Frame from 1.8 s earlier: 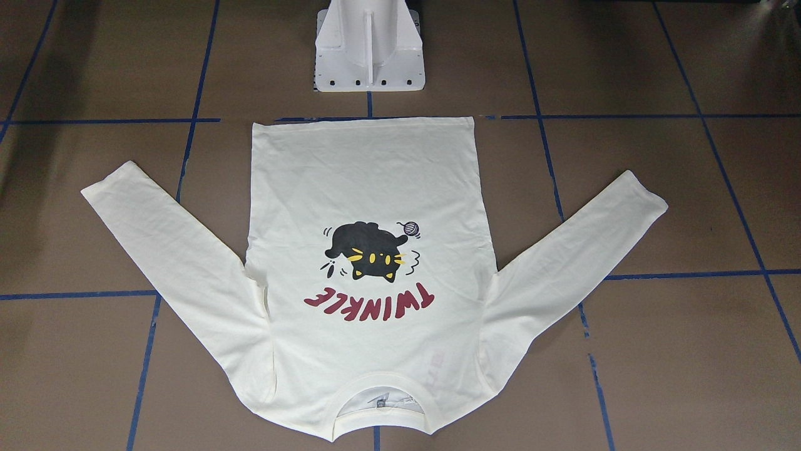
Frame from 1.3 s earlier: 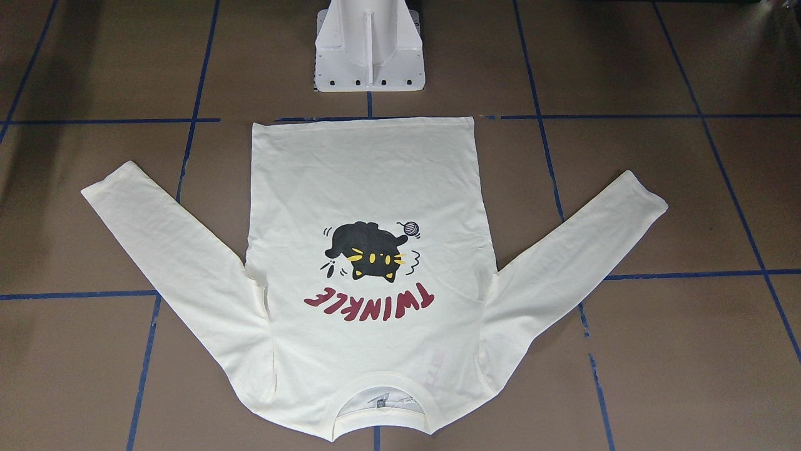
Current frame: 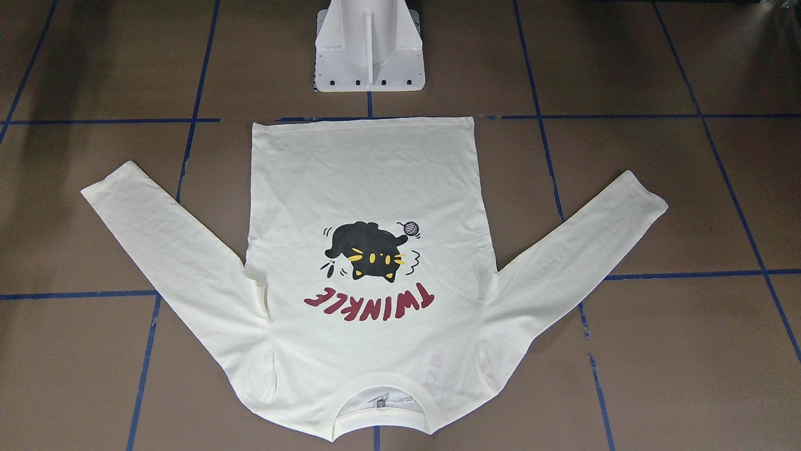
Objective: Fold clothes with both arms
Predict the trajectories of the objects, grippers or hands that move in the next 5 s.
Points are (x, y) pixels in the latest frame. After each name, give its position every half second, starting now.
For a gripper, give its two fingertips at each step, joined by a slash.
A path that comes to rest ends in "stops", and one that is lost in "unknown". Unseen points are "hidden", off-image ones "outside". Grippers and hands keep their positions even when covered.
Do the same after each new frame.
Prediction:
white long-sleeve shirt: (373, 276) (373, 276) (373, 276) (373, 276) (373, 276) (374, 276) (376, 276) (378, 276) (385, 277) (393, 278) (398, 277)
robot's left gripper: outside outside/(783, 156) outside/(774, 170) outside/(774, 176) stops
robot's right gripper: outside outside (49, 169)/(4, 179) (101, 180)/(59, 183) (103, 190)/(63, 188) (108, 200)/(76, 195) (99, 196)/(90, 195) (118, 185)/(117, 185) (212, 197)/(211, 197) (401, 226)/(400, 226) (482, 212)/(481, 212)

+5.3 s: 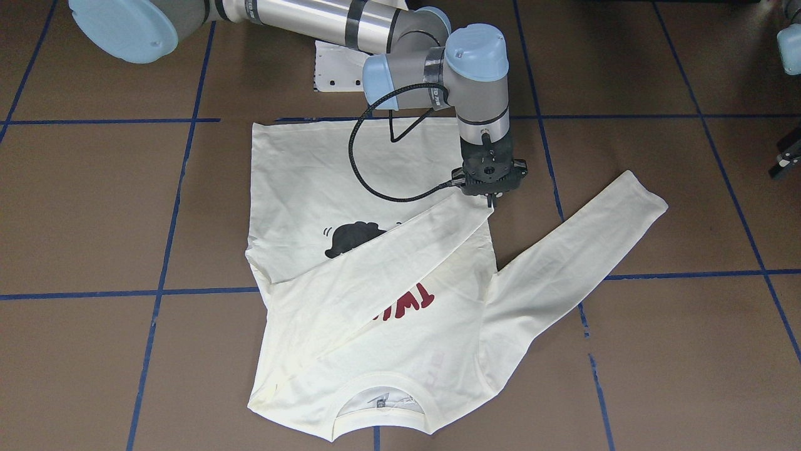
white long-sleeve shirt: (400, 276) (400, 276) (400, 276) (400, 276) (400, 276) (400, 276) (399, 276) (390, 276) (380, 276) (377, 276) (373, 276)
robot's left gripper: outside/(773, 178) (776, 196)/(731, 183) (730, 194)/(691, 187) (689, 198)/(653, 195) (674, 201)/(643, 198) (668, 206)/(648, 205) (644, 201)/(643, 200) (559, 171)/(559, 171) (360, 197)/(359, 197) (280, 247)/(279, 247) (255, 242)/(254, 242)
robot's right gripper: (493, 206)/(492, 206) (514, 218)/(495, 219) (514, 228)/(489, 228) (363, 253)/(332, 248) (227, 251)/(197, 248) (214, 244)/(184, 241) (200, 241)/(169, 238) (120, 224)/(74, 223) (63, 215)/(15, 216) (53, 210)/(5, 212) (51, 206)/(4, 207)

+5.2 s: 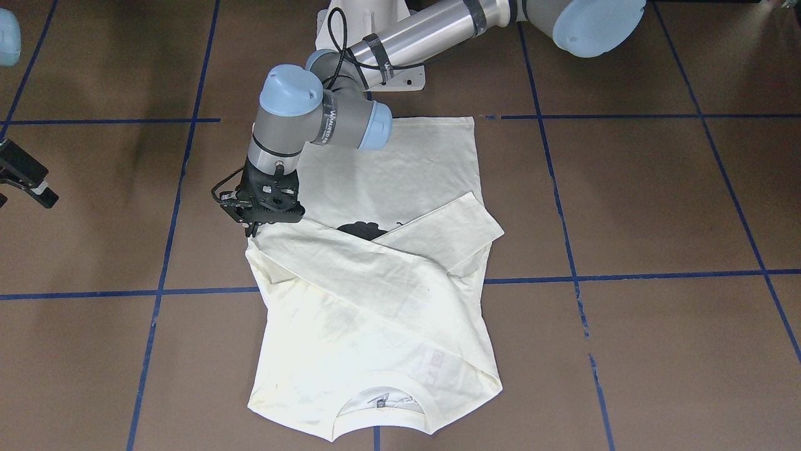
robot's left gripper: (250, 234)/(249, 234) (248, 227)/(245, 227) (304, 236)/(271, 236) (422, 198)/(391, 193) (458, 193)/(432, 190) (462, 195)/(434, 192) (462, 195)/(433, 192) (460, 190)/(431, 188) (470, 146)/(446, 148) (486, 125)/(465, 130) (484, 119)/(466, 124)
robot's right gripper: (52, 204)/(4, 205) (53, 202)/(5, 204) (100, 199)/(55, 199) (225, 164)/(187, 158) (274, 136)/(243, 130) (275, 129)/(249, 123) (270, 133)/(248, 128) (261, 132)/(257, 131) (264, 122)/(264, 122) stops

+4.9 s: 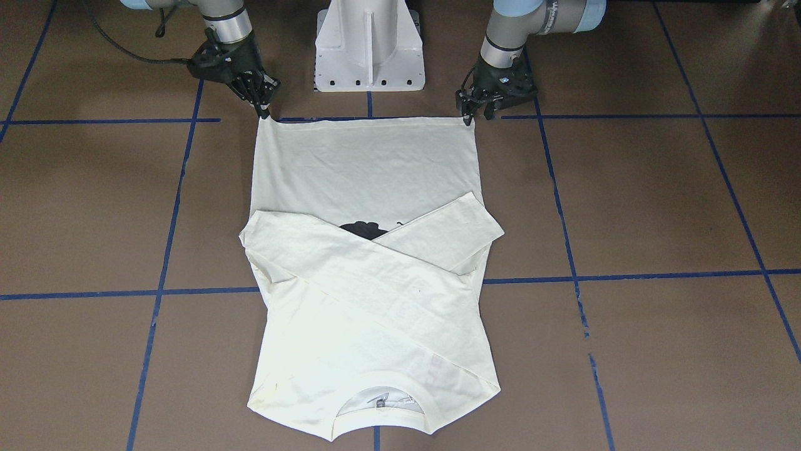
white long-sleeve shirt: (372, 276) (372, 276) (372, 276) (372, 276) (372, 276) (372, 276) (372, 275) (372, 272) (373, 268) (370, 255) (368, 252)
robot's left gripper: (485, 119)/(466, 124) (481, 120)/(467, 124) (473, 122)/(473, 122) (474, 121)/(472, 121) (479, 118)/(465, 122) (474, 118)/(462, 121) (475, 119)/(465, 121) (471, 120)/(468, 121) (472, 108)/(471, 108) (468, 76)/(468, 76) (475, 146)/(474, 146)
robot's right gripper: (266, 120)/(265, 120) (265, 120)/(265, 120) (265, 121)/(264, 120) (266, 120)/(265, 120) (265, 120)/(265, 120) (265, 120)/(265, 120) (265, 120)/(265, 120) (265, 120)/(264, 120) (266, 115)/(265, 114) (258, 86)/(257, 86) (246, 156)/(245, 156)

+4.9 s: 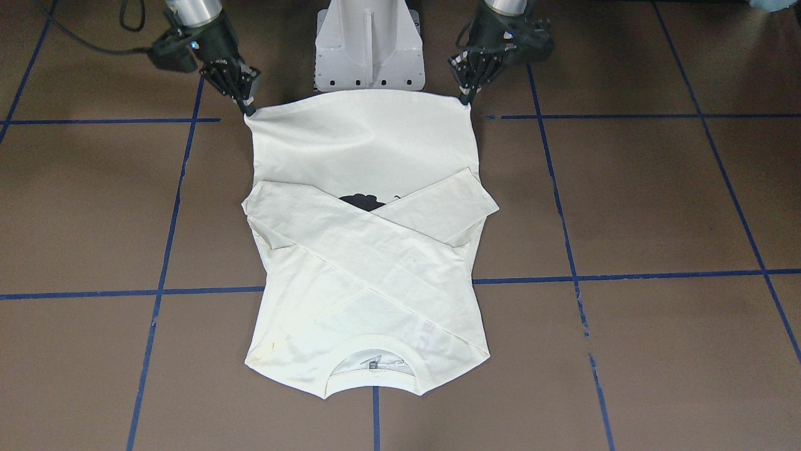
white long-sleeve shirt: (368, 244) (369, 278) (371, 296) (374, 301) (374, 301) (374, 301) (374, 301) (374, 301) (374, 301) (361, 277) (340, 238)
robot's left gripper: (467, 120)/(467, 121) (503, 228)/(502, 229) (519, 295)/(519, 295) (528, 311)/(527, 311) (531, 313)/(524, 315) (529, 306)/(515, 311) (532, 310)/(516, 313) (538, 313)/(522, 317) (540, 315)/(524, 318) (541, 316)/(525, 320) (521, 300)/(505, 302)
robot's right gripper: (250, 131)/(249, 131) (234, 252)/(233, 251) (240, 321)/(239, 320) (245, 346)/(244, 346) (253, 350)/(237, 344) (250, 296)/(224, 289) (247, 252)/(226, 243) (260, 240)/(239, 231) (262, 232)/(255, 229) (259, 206)/(258, 206) (248, 103)/(247, 102)

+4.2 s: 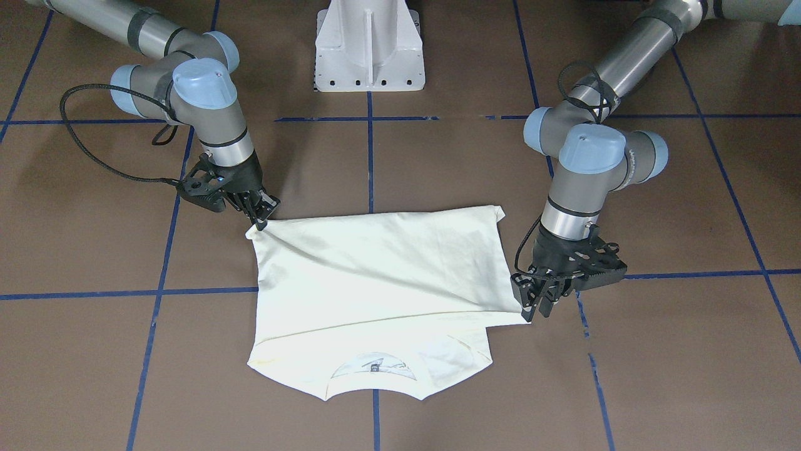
white long-sleeve shirt: (374, 301) (353, 262) (333, 224) (312, 186) (310, 183) (310, 183) (310, 183) (310, 183) (321, 194) (343, 217) (363, 242)
robot's left gripper: (542, 315)/(525, 319) (537, 315)/(521, 319) (507, 282)/(491, 284) (459, 202)/(442, 201) (442, 158)/(423, 161) (434, 164)/(414, 169) (434, 169)/(415, 175) (437, 176)/(418, 182) (435, 189)/(428, 191) (464, 246)/(462, 247) (454, 358)/(451, 358)
robot's right gripper: (262, 229)/(260, 229) (248, 168)/(246, 167) (257, 79)/(256, 79) (276, 67)/(265, 66) (264, 102)/(231, 95) (239, 129)/(208, 120) (235, 134)/(204, 125) (235, 135)/(204, 126) (237, 137)/(206, 127) (255, 140)/(223, 132) (273, 143)/(241, 137)

